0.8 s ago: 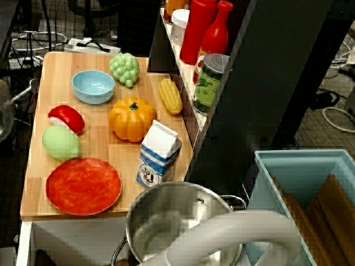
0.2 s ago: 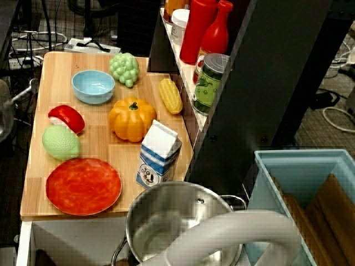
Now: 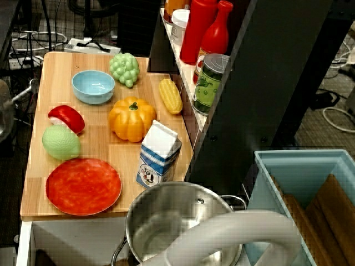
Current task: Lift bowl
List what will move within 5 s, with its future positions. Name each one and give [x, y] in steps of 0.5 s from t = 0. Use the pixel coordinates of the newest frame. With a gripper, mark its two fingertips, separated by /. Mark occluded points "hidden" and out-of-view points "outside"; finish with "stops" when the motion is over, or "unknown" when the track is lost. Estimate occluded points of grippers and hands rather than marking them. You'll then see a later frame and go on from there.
light blue bowl: [93, 87] [93, 87] [93, 87] [93, 87] [93, 87] [93, 87] [93, 87] [93, 87] [92, 87] [86, 87] [78, 86]
red and white toy apple slice: [67, 120] [67, 120] [67, 120] [67, 120] [67, 120] [67, 120] [67, 120] [67, 120] [67, 120] [63, 121] [59, 122]
black robot gripper: outside outside [22, 95]/[28, 64] [48, 92]/[55, 61] [74, 89]/[81, 58] [64, 89]/[75, 60] [57, 89]/[70, 61] [68, 96]/[79, 67] [79, 102]/[88, 72] [81, 110]/[88, 79] [78, 114]/[84, 83]

